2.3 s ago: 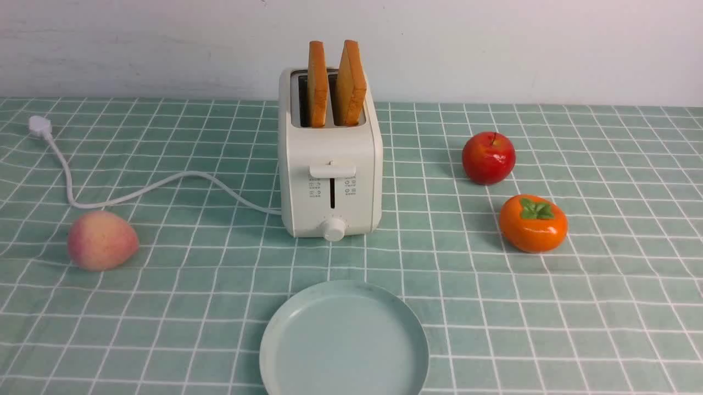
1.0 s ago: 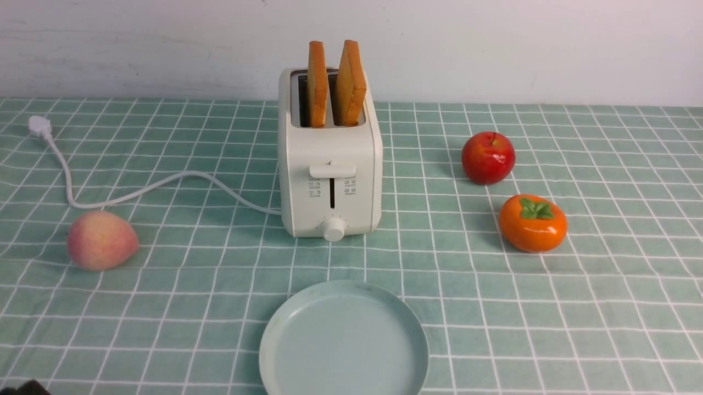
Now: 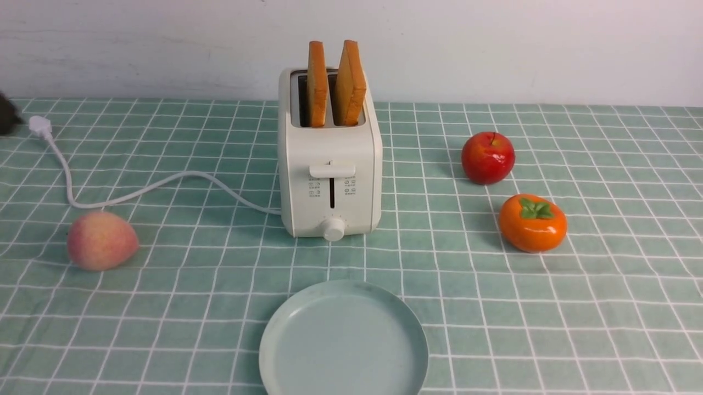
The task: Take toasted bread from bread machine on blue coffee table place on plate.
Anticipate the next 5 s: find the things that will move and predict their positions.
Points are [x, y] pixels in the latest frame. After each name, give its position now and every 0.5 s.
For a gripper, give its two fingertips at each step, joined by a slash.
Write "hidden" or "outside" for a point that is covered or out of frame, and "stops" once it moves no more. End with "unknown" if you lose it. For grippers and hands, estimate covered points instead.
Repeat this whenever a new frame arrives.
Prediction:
toasted bread slice: [317, 95] [317, 95] [317, 95] [317, 95] [297, 101] [281, 147] [310, 257] [333, 345] [325, 350] stops
robot's left gripper: [12, 109]/[12, 109] [219, 166]/[219, 166] [305, 72]/[312, 70] [303, 88]/[337, 80] [290, 2]/[299, 1] [268, 88]/[277, 87] [316, 279]/[324, 276] [286, 303]/[304, 299] [240, 242]/[275, 238] [201, 178]/[201, 178] [101, 280]/[101, 280]
robot's right gripper: outside outside outside outside outside outside [698, 340]/outside [687, 335]/[698, 339] [702, 205]/outside [671, 96]/[680, 100] [453, 35]/[464, 36]

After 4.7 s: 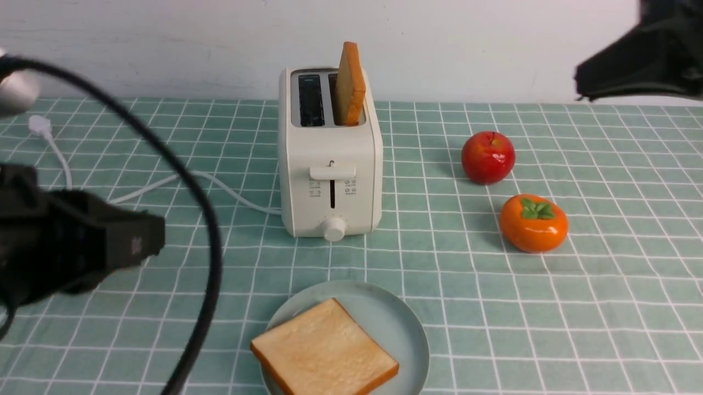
toasted bread slice: [350, 94] [350, 94] [350, 94] [365, 15] [516, 30] [494, 135] [381, 283] [338, 345] [342, 350] [346, 354] [346, 354]
robot's left gripper: [160, 229]/[160, 229] [77, 293]/[77, 293] [82, 323]/[82, 323] [77, 310]/[77, 310] [74, 319]/[75, 319] [75, 326]/[76, 326] [78, 339]/[78, 339] [79, 349]/[79, 349] [78, 351]/[78, 351] [66, 288]/[66, 288] [69, 280]/[69, 280]
robot's right gripper: [574, 80]/[583, 83] [382, 18]/[403, 18] [342, 88]/[379, 86] outside outside [465, 187]/[472, 188] [353, 311]/[361, 315] [389, 284]/[420, 292] outside outside outside

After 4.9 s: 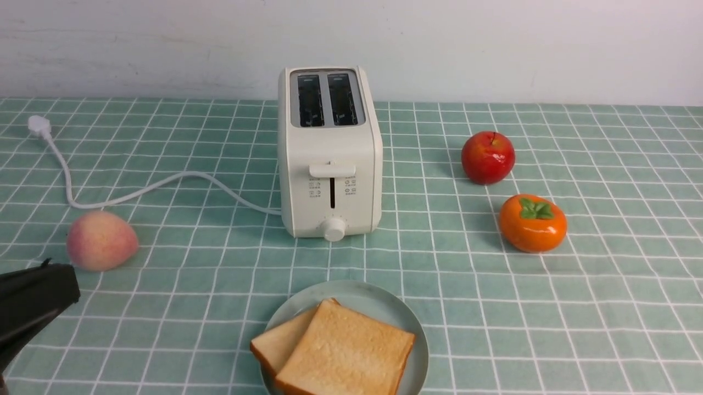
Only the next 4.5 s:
robot's left gripper: [69, 280]/[69, 280] [69, 280]/[69, 280] [3, 371]/[5, 371] outside stops

